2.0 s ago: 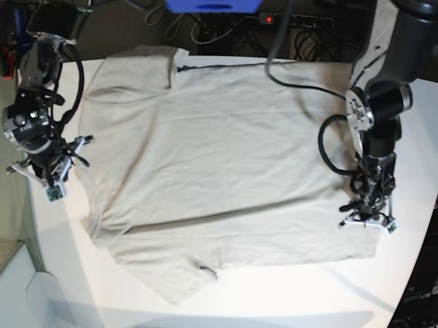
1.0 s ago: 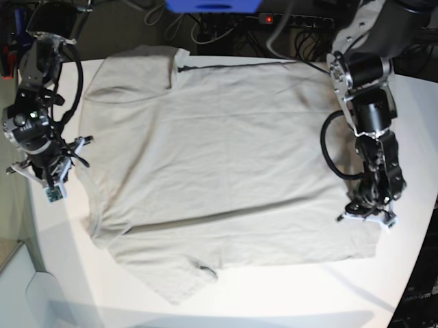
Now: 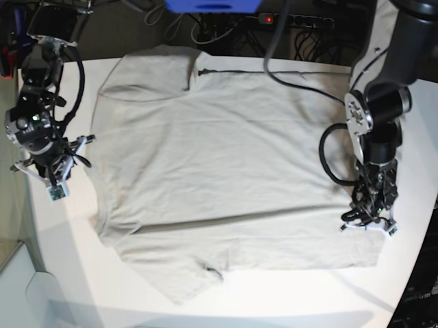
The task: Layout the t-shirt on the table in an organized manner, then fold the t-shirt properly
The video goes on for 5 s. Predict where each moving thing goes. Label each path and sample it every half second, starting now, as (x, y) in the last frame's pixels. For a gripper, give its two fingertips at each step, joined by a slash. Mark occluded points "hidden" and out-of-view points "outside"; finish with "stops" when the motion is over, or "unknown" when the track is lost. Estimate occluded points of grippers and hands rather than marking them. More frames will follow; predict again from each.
robot's left gripper: (361, 213)/(361, 213) (361, 247)/(361, 248) (391, 174)/(375, 185) (410, 134)/(392, 145) (411, 100)/(395, 110) (418, 85)/(404, 97) (408, 93)/(392, 103) (406, 91)/(394, 98) (401, 96)/(400, 96) stops
robot's right gripper: (70, 176)/(69, 176) (70, 166)/(67, 167) (79, 130)/(76, 131) (104, 100)/(78, 108) (99, 88)/(72, 94) (99, 90)/(72, 95) (98, 91)/(71, 96) (98, 91)/(71, 97) (99, 88)/(72, 94) (97, 75)/(71, 81) (118, 69)/(92, 74)

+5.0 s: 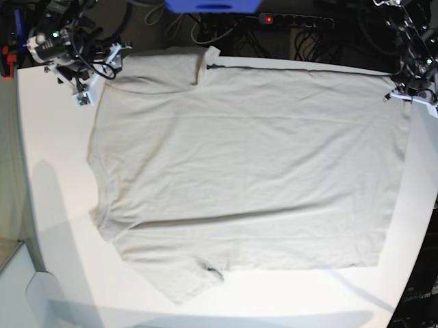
light grey t-shirt: (237, 167) (237, 167) (237, 167) (237, 167) (237, 167) (237, 167) (237, 167) (237, 170) (235, 179) (236, 190) (236, 201)
robot's left gripper: (401, 96)/(400, 96) (401, 96)/(400, 97) (401, 96)/(400, 97) (401, 96)/(400, 97) (401, 96)/(400, 97) (401, 97)/(400, 97) (399, 104)/(398, 105) (401, 123)/(400, 124) (399, 135)/(398, 136) (404, 147)/(403, 148) (413, 170)/(412, 171)
robot's right gripper: (118, 69)/(92, 74) (127, 73)/(100, 79) (130, 67)/(104, 73) (131, 66)/(106, 71) (133, 69)/(118, 73) (131, 72)/(130, 72) (123, 88)/(122, 88) (118, 113)/(116, 113) (109, 138)/(108, 138) (109, 150)/(108, 150) (111, 168)/(110, 168)

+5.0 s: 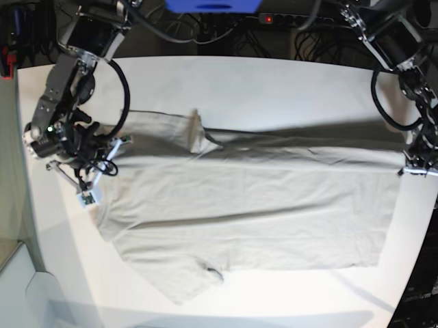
robot's left gripper: (413, 170)/(412, 171) (409, 183)/(408, 183) (409, 183)/(408, 184) (418, 178)/(402, 193) (417, 154)/(402, 169) (418, 139)/(403, 154) (417, 149)/(402, 164) (405, 162)/(389, 176) (412, 170)/(396, 185) (416, 165)/(401, 180) (422, 143)/(405, 156)
robot's right gripper: (111, 168)/(110, 168) (112, 187)/(111, 187) (115, 196)/(114, 196) (121, 196)/(107, 200) (109, 157)/(89, 162) (110, 152)/(90, 157) stops

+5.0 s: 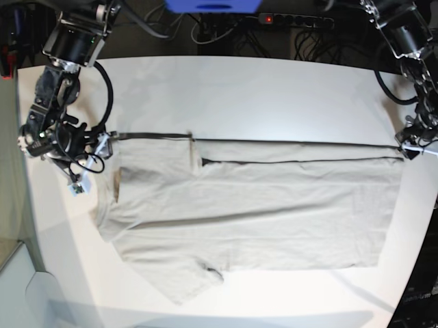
light grey t-shirt: (237, 208) (237, 208) (237, 208) (237, 208) (237, 208) (237, 208) (237, 208) (235, 189) (231, 161) (231, 158) (222, 153)
robot's left gripper: (422, 143)/(405, 156) (414, 148)/(399, 161) (410, 154)/(395, 168) (400, 163)/(399, 164) (400, 163)/(400, 164) (400, 163)/(400, 164) (400, 161)/(399, 162) (400, 141)/(399, 142) (401, 114)/(400, 115) (402, 111)/(401, 112) (414, 107)/(395, 115)
robot's right gripper: (111, 153)/(91, 158) (111, 153)/(90, 158) (108, 153)/(88, 159) (108, 153)/(87, 159) (109, 150)/(88, 156) (111, 155)/(91, 160) (109, 150)/(106, 151) (97, 128)/(95, 129) (95, 89)/(93, 89) (99, 83)/(95, 85) (80, 80)/(59, 85)

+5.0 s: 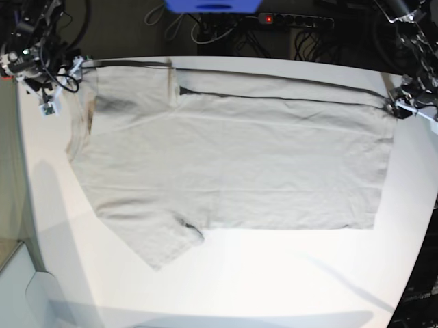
robot's right gripper: (80, 80)/(59, 85) (63, 96)/(40, 103) (96, 94)/(71, 106) (103, 99)/(78, 111) (111, 98)/(87, 109) (106, 111)/(101, 114) (98, 121)/(97, 122) (107, 109)/(87, 118) (111, 109)/(94, 117) (103, 118)/(102, 118) (96, 147)/(95, 148)

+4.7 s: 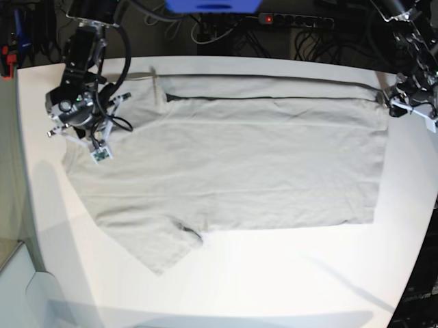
robot's left gripper: (410, 105)/(391, 113) (410, 106)/(391, 114) (410, 106)/(391, 114) (410, 113)/(392, 121) (404, 113)/(385, 122) (404, 131)/(385, 140) (408, 136)/(389, 145) (399, 134)/(380, 144) (382, 153)/(361, 162) (383, 158)/(361, 166) (399, 171)/(378, 179)
robot's right gripper: (102, 125)/(101, 125) (94, 157)/(93, 158) (110, 158)/(100, 162) (110, 159)/(85, 172) (104, 205)/(78, 217) (138, 229)/(116, 239) (111, 237)/(88, 239) (96, 231)/(74, 230) (85, 226)/(64, 224) (93, 218)/(72, 217) (97, 217)/(81, 217)

